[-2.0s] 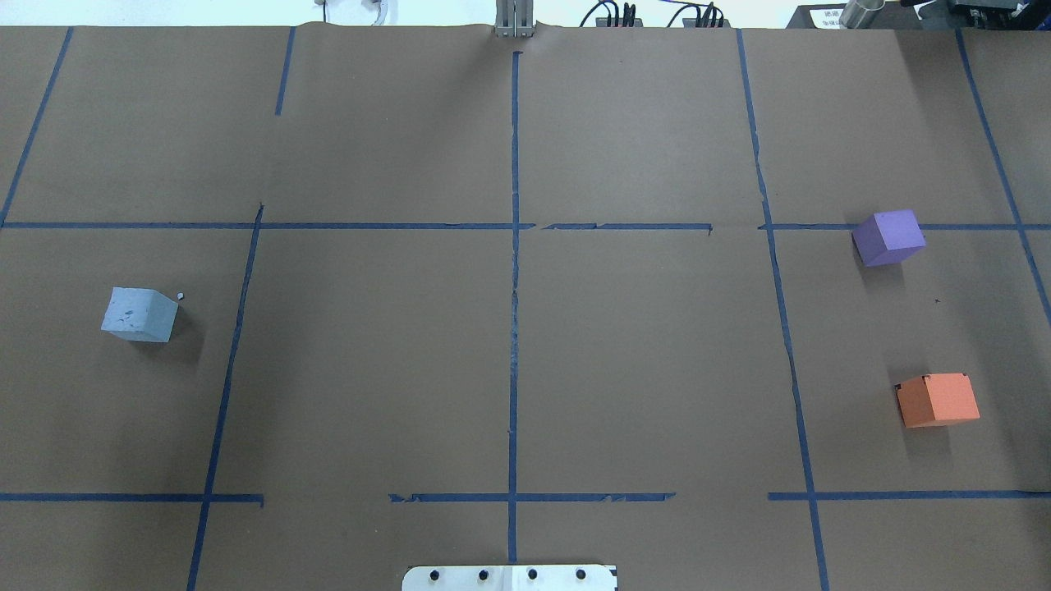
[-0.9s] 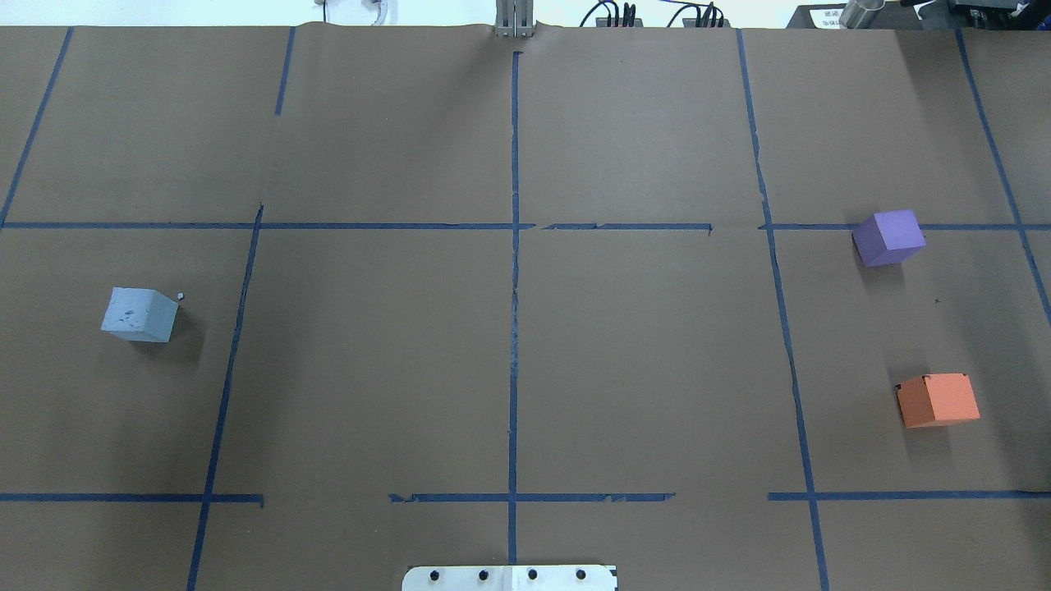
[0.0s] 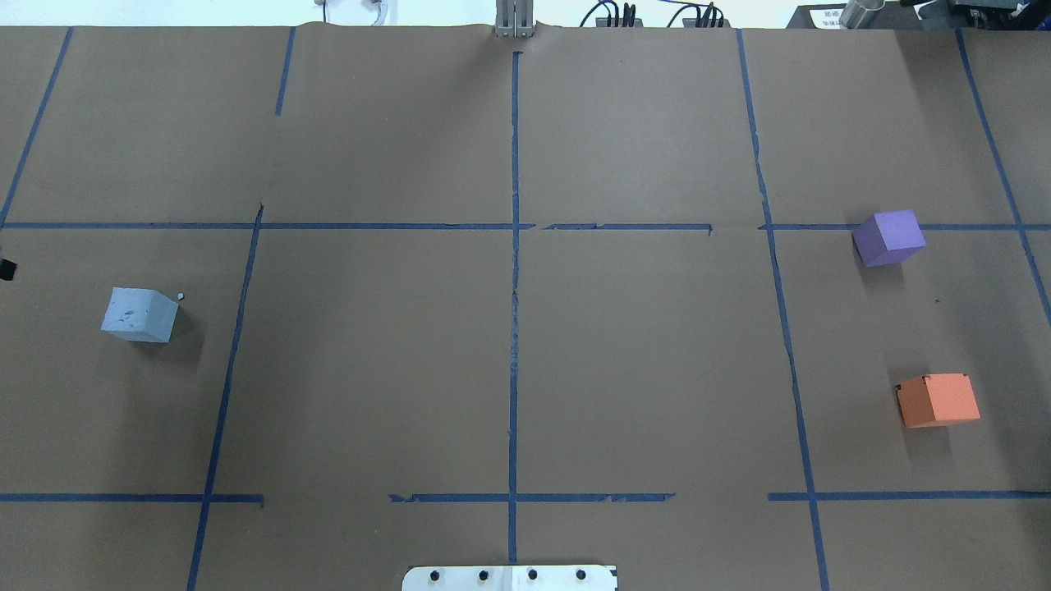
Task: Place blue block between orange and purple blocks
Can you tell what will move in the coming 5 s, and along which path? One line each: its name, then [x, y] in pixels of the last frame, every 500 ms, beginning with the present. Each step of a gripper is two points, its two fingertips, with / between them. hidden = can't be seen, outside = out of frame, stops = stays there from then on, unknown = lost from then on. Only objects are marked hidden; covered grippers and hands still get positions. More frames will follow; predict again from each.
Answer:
light blue block: [140, 314] [140, 314] [140, 314] [172, 302] [271, 286] [427, 301] [515, 302] stops
robot's left gripper: outside/[11, 274] [71, 297]/[133, 298] [109, 312]/[169, 316] [136, 312]/[180, 316] [277, 289]/[315, 289] [447, 306]/[485, 306] [499, 303]/[536, 302] [490, 295]/[547, 295] [410, 277]/[476, 273] [280, 263]/[347, 267] [258, 264]/[325, 269]
robot's right gripper: outside outside outside outside outside outside outside outside [888, 258]/[948, 261] [616, 285]/[681, 291] [496, 284]/[559, 287]

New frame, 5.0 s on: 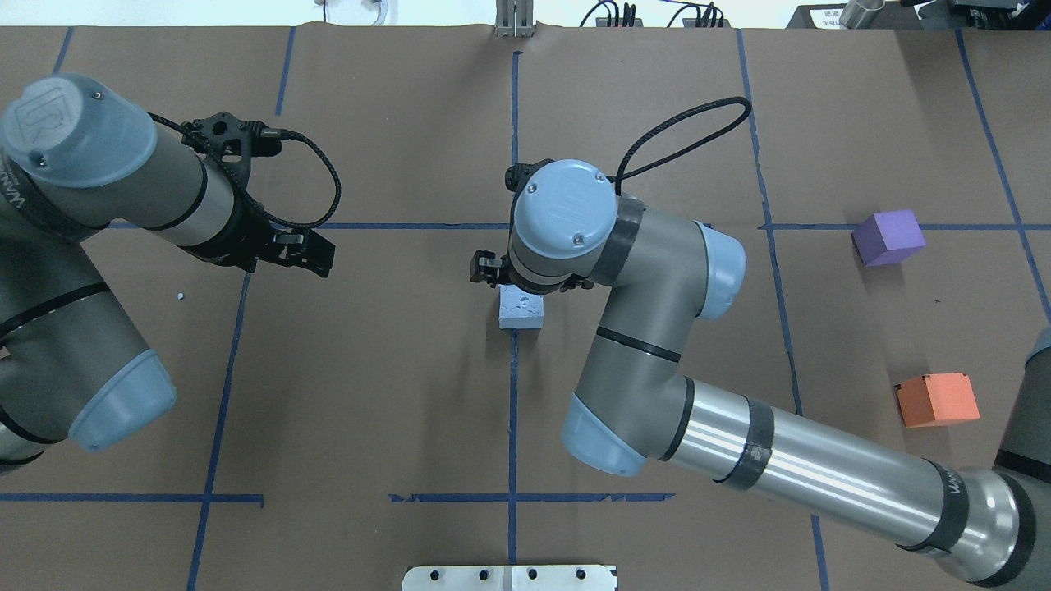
light blue block: [521, 302] [521, 302] [530, 299] [592, 288] [841, 271] [908, 300] stops
robot's left gripper: [258, 264]/[325, 269] [257, 264]/[324, 268] [248, 268]/[316, 272] [244, 269]/[311, 273] [231, 275]/[299, 279] [228, 276]/[297, 280] [228, 276]/[297, 280] [228, 276]/[297, 279] [202, 277]/[271, 282] [47, 253]/[117, 271] outside
robot's right gripper: [496, 284]/[559, 287] [492, 294]/[553, 294] [492, 299]/[543, 299] [563, 278]/[600, 281] [804, 267]/[842, 267] [887, 297]/[926, 295] [881, 295]/[918, 296] [875, 296]/[919, 298] [899, 298]/[958, 299] [1036, 268]/outside outside

